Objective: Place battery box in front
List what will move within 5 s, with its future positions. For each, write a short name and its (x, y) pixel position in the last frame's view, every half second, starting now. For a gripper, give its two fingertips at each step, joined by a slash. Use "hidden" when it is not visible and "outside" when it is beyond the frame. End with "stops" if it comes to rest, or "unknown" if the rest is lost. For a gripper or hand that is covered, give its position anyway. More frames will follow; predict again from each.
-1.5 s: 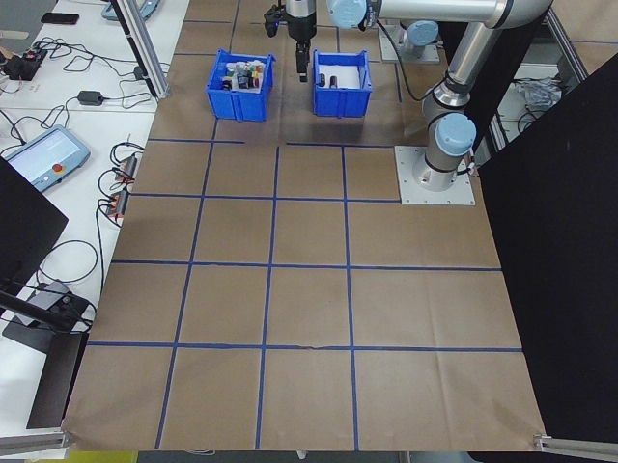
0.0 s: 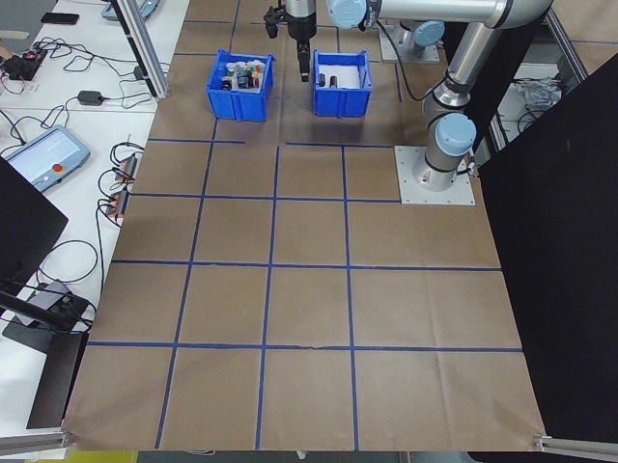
blue bin with assorted push buttons: (240, 86) (240, 86) (240, 86) (240, 86) (240, 86) (237, 85) (231, 80) (231, 64) (243, 39) (256, 15) (271, 4)
robot's left gripper: (305, 81)/(304, 63) (329, 81)/(315, 65) (358, 82)/(334, 74) (376, 72)/(350, 70) (381, 68)/(356, 67) (384, 69)/(360, 69) (384, 69)/(361, 69) (381, 73)/(358, 74) (375, 79)/(357, 80) (364, 80)/(363, 80) (360, 78)/(360, 78)
robot's right gripper: (267, 1)/outside (267, 16)/(246, 8) (271, 37)/(248, 33) (273, 71)/(249, 68) (269, 83)/(250, 79) (262, 81)/(256, 80) (258, 78)/(257, 78) (252, 52)/(252, 52) (256, 11)/(256, 11) outside outside

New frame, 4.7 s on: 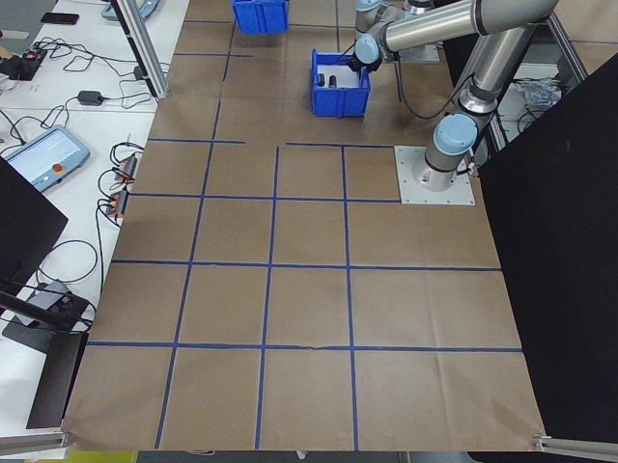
blue bin with assorted push buttons: (261, 6) (277, 4) (291, 2) (296, 3) (300, 3) (302, 3) (302, 2) (303, 2) (306, 2) (308, 2) (314, 17)
blue bin with batteries on white foam: (340, 84) (331, 83) (320, 83) (289, 87) (258, 90) (238, 89) (232, 83) (230, 80) stops
robot's left gripper: (362, 79)/(362, 79) (359, 76)/(359, 76) (347, 81)/(347, 81) (325, 96)/(325, 96) (288, 94)/(288, 94) (265, 85)/(265, 85) (255, 79)/(255, 79) (258, 72)/(256, 72) (267, 71)/(246, 68) (261, 66)/(238, 62) (261, 68)/(238, 59)
robot's right gripper: outside outside outside outside outside outside outside outside outside outside (338, 11)/(337, 11)

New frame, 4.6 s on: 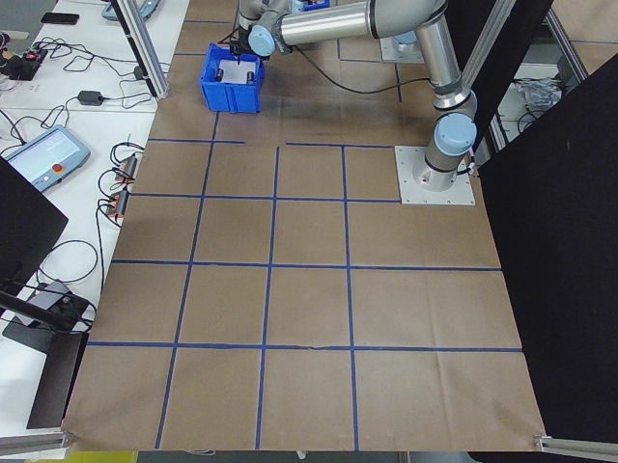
blue bin with assorted push buttons: (308, 2) (315, 18) (322, 35) (326, 49) (328, 62) (330, 75) (330, 79) stops
robot's left gripper: (261, 65)/(238, 61) (261, 69)/(239, 59) (267, 76)/(256, 60) (295, 89)/(291, 71) (309, 88)/(308, 70) (310, 86)/(310, 67) stops
robot's right gripper: (326, 0)/outside (338, 12)/(338, 12) (344, 24)/(344, 24) (350, 33)/(349, 33) (352, 50)/(351, 50) (353, 64)/(353, 63) (361, 67)/(345, 63) (364, 68)/(343, 63) (358, 57)/(336, 50) (333, 24)/(313, 14) outside

